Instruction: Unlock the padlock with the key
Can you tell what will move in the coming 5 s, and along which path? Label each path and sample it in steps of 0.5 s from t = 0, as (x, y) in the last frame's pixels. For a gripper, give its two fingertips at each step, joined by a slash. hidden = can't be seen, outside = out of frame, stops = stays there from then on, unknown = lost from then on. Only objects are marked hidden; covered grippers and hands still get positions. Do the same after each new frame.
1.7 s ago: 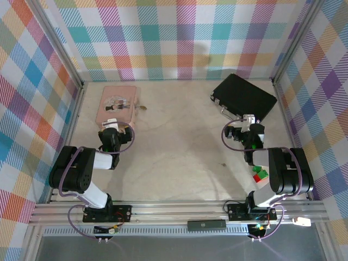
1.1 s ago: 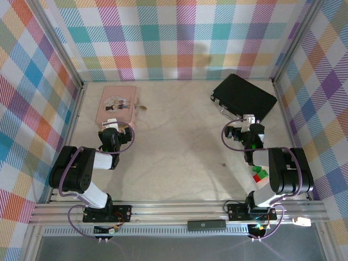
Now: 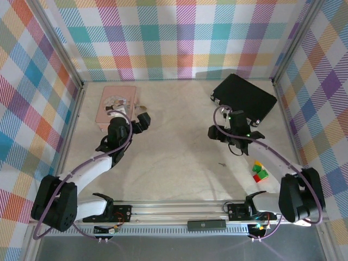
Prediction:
small metal key: (222, 164) hidden hidden hidden hidden (201, 130) (198, 127) (196, 127) (193, 127) (192, 125) (192, 123)
robot's left gripper: (129, 119)/(145, 114) (161, 132)/(175, 127) (170, 129)/(182, 123) (169, 132)/(182, 126) (174, 132)/(184, 124) (190, 127)/(196, 119) (192, 128)/(197, 122) (196, 125)/(196, 125) (193, 124)/(193, 124) (189, 121)/(189, 121) (190, 118)/(190, 118)
robot's right gripper: (211, 132)/(222, 134) (218, 159)/(226, 161) (224, 164)/(228, 164) (224, 164)/(225, 165) (217, 148)/(217, 148) (204, 131)/(204, 131) (200, 129)/(200, 129) (200, 128)/(200, 129) (202, 118)/(208, 118) (196, 123)/(197, 123) (193, 124)/(194, 124)

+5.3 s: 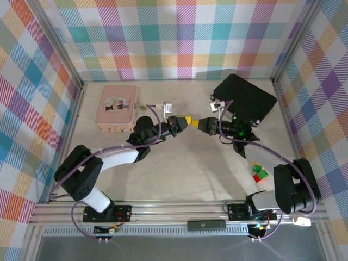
pink tin case: (117, 108) (117, 108) (117, 108) (118, 108) (125, 108) (150, 115) (157, 117) (157, 117) (157, 117) (151, 108) (151, 108)
small brass padlock: (142, 108) (142, 108) (142, 108) (142, 108) (146, 108) (172, 121) (178, 125) hidden hidden hidden hidden
small metal key: (192, 122) (192, 123) (200, 127) (199, 126) (197, 122) (199, 125) (204, 127) (213, 129) (216, 137) (214, 136) (213, 136)
robot's left gripper: (191, 118)/(191, 118) (173, 113)/(181, 112) (114, 96)/(132, 88) (97, 95)/(113, 87) (111, 96)/(125, 92) (144, 100)/(157, 103) (133, 85)/(151, 85) (161, 130)/(179, 128) (167, 141)/(185, 138) (151, 126)/(169, 125) (159, 126)/(177, 125)
robot's right gripper: (193, 123)/(193, 123) (195, 125)/(195, 125) (201, 128)/(201, 128) (201, 128)/(201, 128) (199, 124)/(199, 124) (200, 127)/(200, 127) (205, 130)/(205, 130) (215, 132)/(216, 132) (218, 140)/(218, 140) (216, 139)/(216, 139) (215, 138)/(215, 138)

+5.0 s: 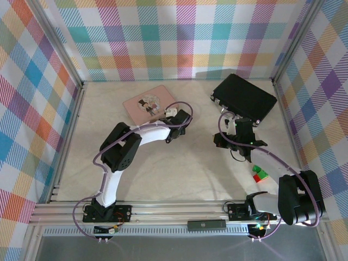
pink tin case: (151, 108) (151, 108) (150, 108) (150, 107) (150, 107) (150, 107) (150, 107) (150, 108) (155, 105) (158, 104) (160, 103)
small brass padlock: hidden hidden hidden hidden (163, 121) (163, 121) (163, 122) (163, 122) (169, 124) (171, 124) (173, 123)
small metal key: (213, 136) (213, 135) (211, 133) (211, 133) (210, 133) (210, 133) (210, 132) (210, 131) (189, 138) (183, 137) (180, 133)
robot's left gripper: (159, 126)/(177, 125) (154, 128)/(171, 124) (144, 138)/(162, 135) (154, 131)/(168, 128) (159, 127)/(168, 126) (160, 127)/(166, 126) (160, 127)/(164, 127) (164, 128)/(165, 127) (171, 125)/(172, 124) (176, 121)/(176, 120) (176, 121)/(177, 120)
robot's right gripper: (215, 138)/(215, 138) (214, 138)/(214, 138) (213, 136)/(213, 136) (213, 136)/(213, 136) (213, 136)/(213, 136) (213, 136)/(213, 136) (213, 135)/(213, 135) (211, 134)/(211, 134) (189, 142)/(189, 142) (183, 137)/(183, 137) (178, 132)/(178, 132)

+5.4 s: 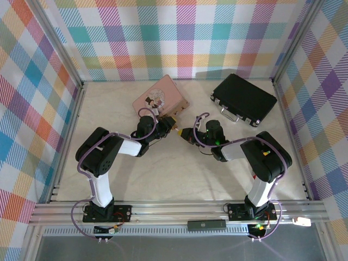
pink tin case: (161, 102) (160, 101) (159, 100) (158, 99) (158, 99) (157, 99) (157, 99) (157, 99) (156, 98) (160, 100) (166, 108)
small brass padlock: (173, 123) (173, 123) (172, 122) (171, 122) (172, 121) (171, 120) (171, 120) (170, 120) (167, 118) (170, 120) (175, 126)
small metal key: (177, 130) (177, 129) (175, 128) (175, 127) (175, 127) (175, 126) (174, 126) (172, 124) (170, 123) (173, 126) (176, 133)
robot's left gripper: (176, 121)/(176, 120) (176, 121)/(176, 120) (174, 120)/(174, 119) (172, 119)/(173, 118) (173, 118)/(174, 117) (173, 118)/(174, 117) (173, 119)/(174, 118) (174, 119)/(174, 117) (168, 116)/(169, 115) (172, 119)/(172, 118) (174, 126)/(175, 125)
robot's right gripper: (179, 133)/(179, 133) (178, 133)/(178, 133) (176, 131)/(177, 131) (175, 130)/(175, 130) (177, 129)/(177, 129) (178, 128)/(178, 128) (175, 127)/(175, 127) (175, 127)/(175, 127) (170, 123)/(170, 123) (174, 126)/(173, 130) (181, 136)/(184, 143)

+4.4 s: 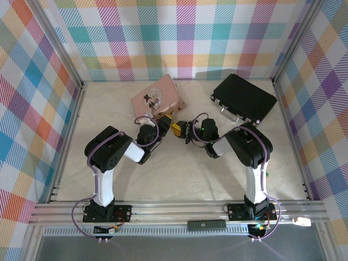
pink tin case: (159, 99) (165, 107) (169, 113) (170, 115) (170, 114) (172, 112) (172, 111) (171, 111) (171, 111) (168, 105) (167, 102)
small brass padlock: (170, 120) (174, 126) (174, 134) (174, 140) (174, 139) (174, 135) (174, 132) (175, 131) (176, 130) (179, 128) (180, 127)
small metal key: (172, 125) (176, 132) (176, 140) (176, 144) hidden hidden hidden hidden hidden (183, 132) (183, 132)
robot's left gripper: (171, 118)/(171, 117) (175, 125)/(176, 124) (174, 131)/(175, 130) (170, 136)/(178, 132) (154, 132)/(163, 127) (164, 144)/(173, 141) (172, 136)/(180, 135) (175, 136)/(179, 136) (181, 135)/(182, 135) (182, 127)/(182, 126) (181, 127)/(181, 126)
robot's right gripper: (173, 125)/(172, 127) (180, 136)/(183, 142) (188, 133)/(196, 137) (188, 138)/(198, 140) (176, 137)/(187, 136) (180, 124)/(190, 124) (191, 128)/(201, 128) (199, 132)/(207, 132) (200, 140)/(207, 142) (194, 141)/(197, 144) (184, 135)/(187, 137)

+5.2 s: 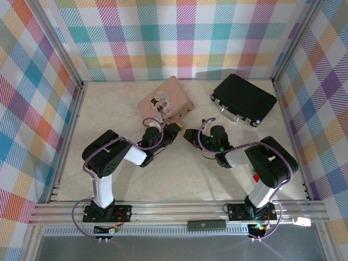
pink tin case: (166, 102) (166, 102) (166, 102) (166, 102) (165, 101) (161, 99) (161, 101) (162, 103) (164, 107) (165, 110) (165, 110)
small brass padlock: (180, 127) (179, 127) (179, 127) (179, 127) (178, 125) (176, 120) (176, 119) (176, 120) (176, 127) (176, 132) (172, 137)
small metal key: (182, 132) (182, 130) (181, 130) (181, 130) (181, 129) (180, 123) (179, 121) (179, 122) (179, 129) (179, 137) (174, 142)
robot's left gripper: (181, 126)/(181, 126) (180, 126)/(181, 125) (180, 126)/(181, 125) (180, 126)/(181, 125) (180, 125)/(180, 124) (178, 121)/(179, 121) (177, 113)/(177, 112) (176, 118)/(177, 117) (176, 123)/(176, 122) (177, 133)/(178, 132) (162, 140)/(166, 131)
robot's right gripper: (183, 132)/(185, 134) (181, 130)/(183, 131) (185, 130)/(187, 132) (181, 130)/(183, 132) (181, 129)/(181, 129) (180, 125)/(180, 125) (180, 116)/(180, 116) (179, 122)/(179, 122) (177, 126)/(177, 130) (185, 124)/(190, 129) (179, 135)/(188, 133)

